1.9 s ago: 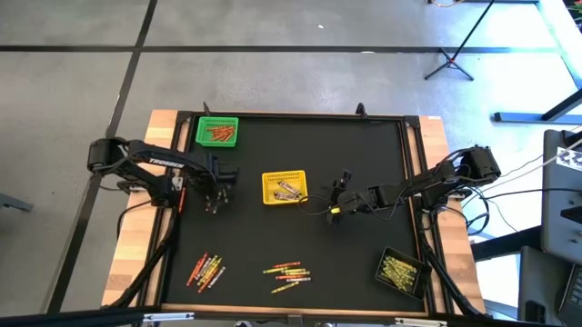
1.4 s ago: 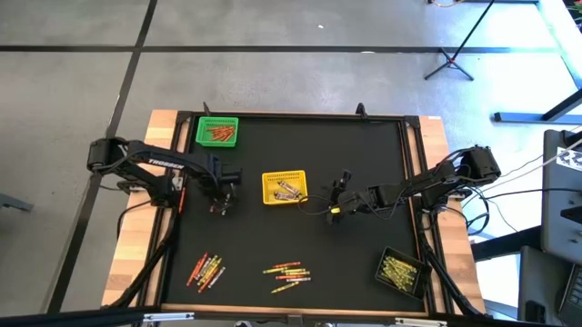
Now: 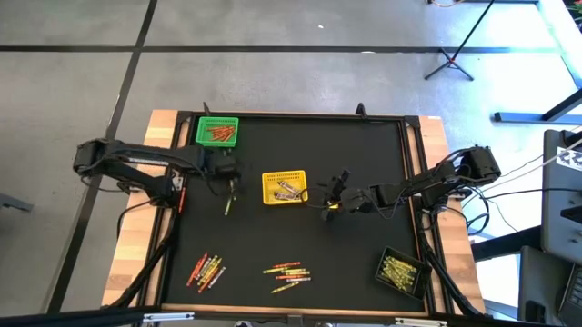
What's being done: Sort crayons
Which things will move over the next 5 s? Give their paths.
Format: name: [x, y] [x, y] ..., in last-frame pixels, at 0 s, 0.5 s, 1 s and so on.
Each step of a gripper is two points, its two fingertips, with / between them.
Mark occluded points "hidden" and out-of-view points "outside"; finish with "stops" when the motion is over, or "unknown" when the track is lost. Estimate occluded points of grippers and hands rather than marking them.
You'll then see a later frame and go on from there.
yellow crayon: [228, 205] [228, 205] [228, 205] [228, 205] [228, 205] [228, 205] [228, 205] hidden hidden [233, 206] [240, 207]
left gripper: [227, 183]/[231, 184] [231, 148]/[234, 151] [225, 133]/[225, 137] [224, 127]/[221, 135] [228, 131]/[222, 143] [238, 157]/[229, 168] [233, 196]/[222, 200] [233, 208]/[221, 211] [233, 206]/[225, 212] [231, 205]/[230, 211] [238, 206]/[238, 210]

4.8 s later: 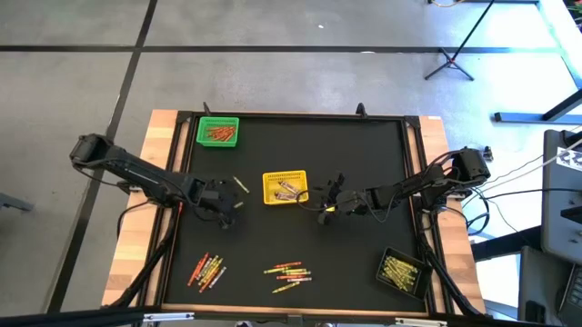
yellow crayon: [234, 208] [250, 205] [266, 201] [282, 200] [290, 201] [293, 205] [316, 220] [344, 239] [375, 264] [391, 274] [393, 275]
left gripper: [231, 207]/[232, 212] [248, 203]/[248, 208] [265, 199]/[265, 204] [280, 198]/[279, 203] [285, 200]/[284, 204] [287, 199]/[285, 210] [287, 199]/[285, 213] [287, 200]/[285, 214] [287, 200]/[285, 215] [282, 206]/[277, 221] [282, 205]/[279, 220]
right gripper: [313, 187]/[307, 203] [310, 191]/[306, 207] [307, 196]/[305, 212] [304, 198]/[304, 214] [294, 198]/[294, 214] [292, 203]/[292, 210] [314, 218]/[313, 223] [342, 235]/[340, 240] [374, 260]/[371, 264] [393, 272]/[388, 274] [397, 269]/[387, 277]

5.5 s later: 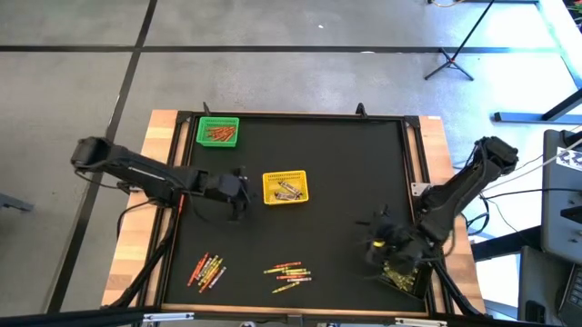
yellow crayon: hidden hidden [242, 185] [242, 185] [254, 191] [272, 202] [281, 207] [286, 207] [288, 207] [289, 207] [301, 207]
left gripper: [254, 188]/[251, 202] [248, 185]/[243, 198] [244, 183]/[238, 193] [242, 183]/[240, 189] [253, 188]/[252, 193] [270, 199]/[269, 204] [279, 205]/[278, 209] [285, 205]/[283, 210] [286, 205]/[284, 210] [286, 205]/[284, 211] [289, 201]/[285, 214]
right gripper: [357, 223]/[354, 243] [343, 224]/[340, 241] [331, 224]/[328, 240] [330, 223]/[327, 239] [326, 218]/[322, 233] [312, 207]/[307, 223] [303, 204]/[302, 220] [298, 201]/[299, 217] [294, 204]/[295, 213] [292, 205]/[292, 210] [301, 205]/[301, 210]

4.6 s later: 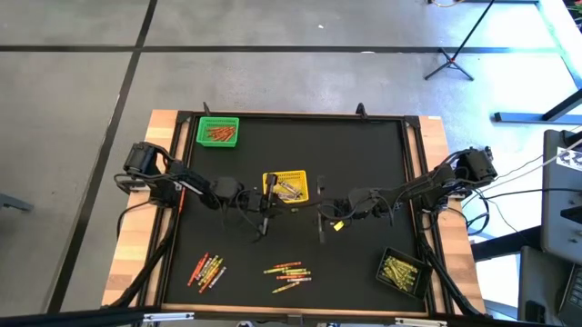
yellow crayon: [289, 207] [304, 207] [351, 232] [383, 266] [390, 267] [397, 268] stops
left gripper: [286, 204]/[285, 211] [289, 201]/[286, 215] [290, 202]/[286, 216] [290, 202]/[286, 216] [290, 202]/[286, 216] [286, 193]/[285, 207] [248, 189]/[246, 203] [235, 202]/[227, 211] [221, 215]/[208, 219] [215, 217]/[200, 218] [207, 215]/[193, 215]
right gripper: [292, 205]/[292, 210] [303, 205]/[303, 210] [351, 229]/[350, 233] [385, 264]/[381, 268] [395, 263]/[386, 273] [373, 240]/[369, 258] [348, 208]/[342, 224] [341, 205]/[334, 221] [334, 202]/[327, 217] stops

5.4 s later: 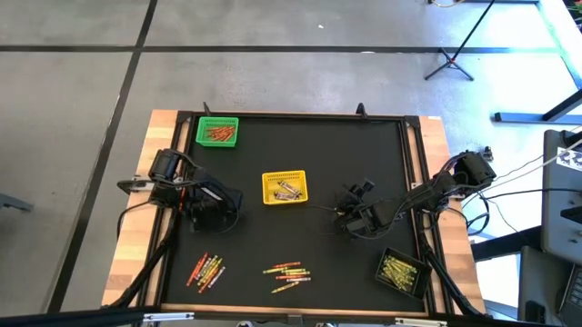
left gripper: [206, 215]/[192, 215] [207, 213]/[193, 214] [212, 208]/[198, 210] [211, 199]/[198, 201] [208, 195]/[195, 195] [205, 196]/[192, 194] [202, 197]/[189, 194] [199, 198]/[186, 194] [208, 203]/[195, 203] [206, 204]/[193, 203] [201, 203]/[187, 200]

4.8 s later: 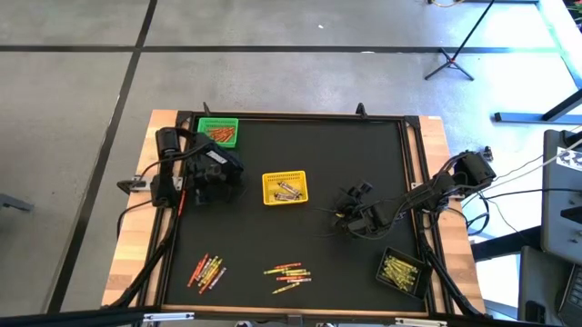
orange crayon: [182, 203] [182, 203] [182, 203] [182, 203] [182, 203] [182, 203] [182, 206] [183, 209] [186, 207] [189, 203] [208, 191]
left gripper: [201, 203]/[187, 200] [200, 203]/[186, 200] [199, 200]/[186, 197] [198, 198]/[185, 194] [205, 203]/[191, 200] [202, 203]/[188, 199] [195, 200]/[185, 195] [193, 199]/[186, 195] [194, 199]/[189, 197] [196, 200]/[192, 197] [213, 191]/[209, 187]

